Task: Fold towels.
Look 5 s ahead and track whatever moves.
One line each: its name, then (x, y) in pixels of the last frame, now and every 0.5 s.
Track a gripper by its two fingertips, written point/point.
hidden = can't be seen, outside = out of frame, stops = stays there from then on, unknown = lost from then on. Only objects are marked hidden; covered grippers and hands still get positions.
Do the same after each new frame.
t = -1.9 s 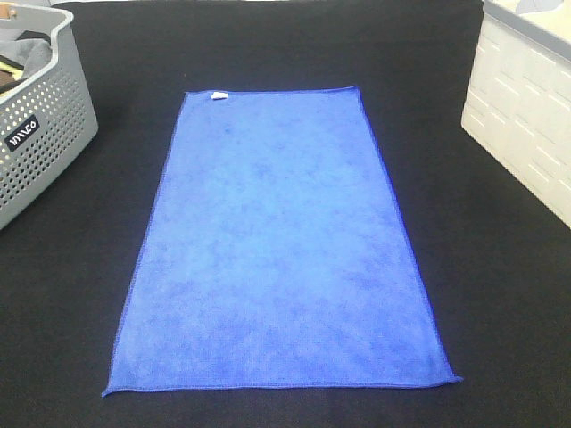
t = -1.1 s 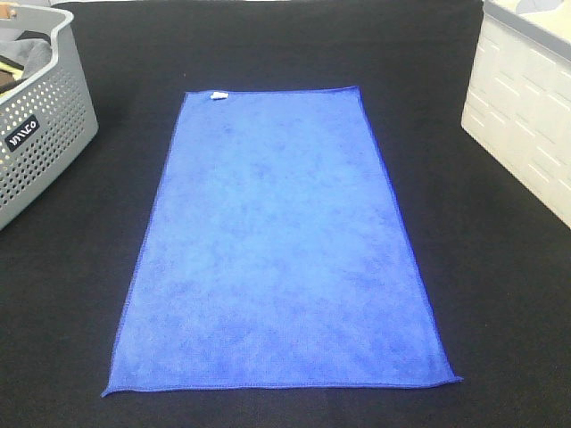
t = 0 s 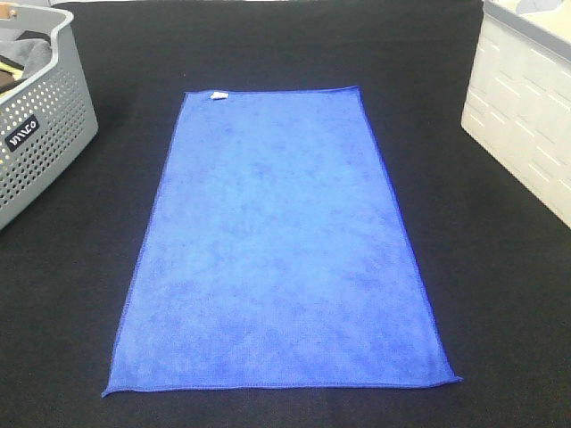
left gripper: outside outside outside outside outside outside outside (92, 320)/(23, 342) (122, 321)/(67, 346) (163, 321)/(113, 344) (147, 332)/(136, 340)
right gripper: outside outside outside outside outside outside outside (442, 294)/(509, 319) (418, 321)/(476, 346) (381, 313)/(433, 341) (395, 332)/(419, 345)

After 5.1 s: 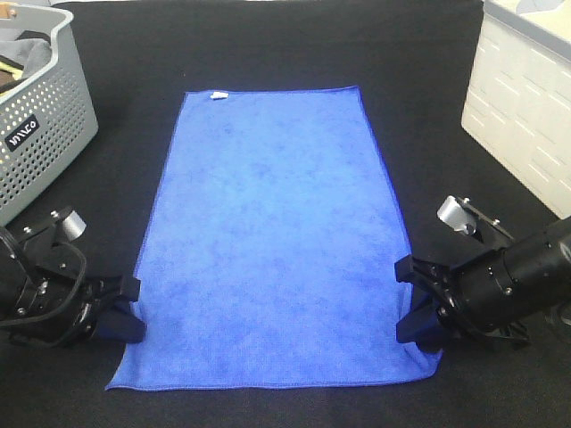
blue towel: (275, 250) (271, 261) (264, 284) (264, 254) (265, 215) (266, 176) (267, 171) (268, 167) stops
left gripper: (145, 333)/(139, 340) (122, 364)/(117, 371) (81, 408)/(75, 417) (102, 322)/(96, 329) (132, 216)/(127, 222) (162, 111)/(158, 114) (173, 102)/(153, 108) (182, 100)/(147, 110) (186, 118)/(141, 125) (178, 142)/(129, 153) (161, 177)/(107, 192)
right gripper: (398, 334)/(418, 346) (410, 361)/(423, 369) (428, 411)/(437, 419) (410, 325)/(418, 332) (386, 218)/(394, 224) (363, 112)/(369, 115) (351, 103)/(371, 109) (340, 102)/(375, 111) (342, 107)/(387, 115) (349, 127)/(394, 137) (363, 160)/(409, 174)

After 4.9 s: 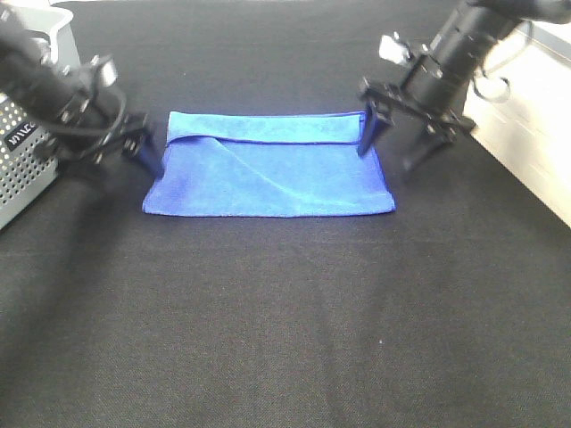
blue towel: (269, 166) (269, 166) (269, 166) (263, 187) (257, 209) (251, 210) (243, 197) (242, 195) (245, 202) stops
left gripper: (161, 176)/(106, 190) (163, 182)/(111, 196) (198, 187)/(147, 200) (168, 218)/(136, 226) (137, 248)/(124, 252) (122, 233)/(117, 235) (117, 186)/(112, 189) (136, 175)/(115, 181) (161, 182)/(116, 193) (163, 185)/(109, 199) (164, 194)/(129, 206)
right gripper: (360, 154)/(406, 169) (369, 176)/(415, 187) (352, 188)/(394, 197) (368, 209)/(396, 215) (384, 229)/(398, 232) (382, 217)/(390, 219) (369, 184)/(375, 186) (353, 181)/(376, 185) (341, 188)/(388, 195) (342, 182)/(400, 189) (342, 181)/(401, 188)

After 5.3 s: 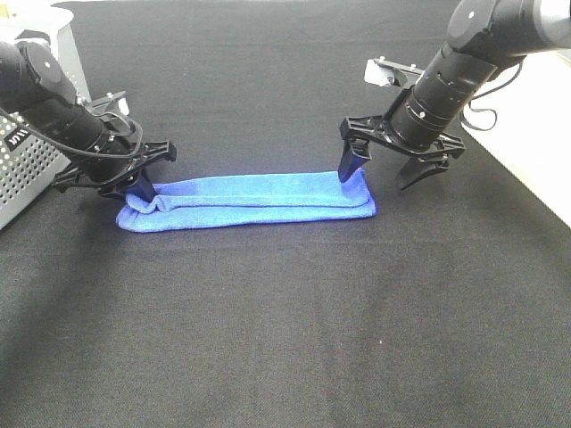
blue towel: (247, 202) (210, 190) (229, 184) (265, 190) (275, 194) stops
left gripper: (153, 198)/(145, 201) (119, 160)/(112, 161) (177, 127)/(169, 130) (280, 142)/(265, 150) (326, 113)/(279, 141) (234, 73)/(188, 94) (192, 92)/(145, 107) (190, 98)/(143, 110) (168, 89)/(116, 97) (117, 61)/(54, 61) outside
right gripper: (342, 181)/(401, 188) (347, 165)/(408, 173) (375, 141)/(442, 145) (405, 125)/(481, 125) (389, 120)/(462, 126) (278, 93)/(329, 135) (240, 131)/(282, 168) (271, 159)/(313, 190) (319, 154)/(369, 176) (368, 110)/(432, 125) outside

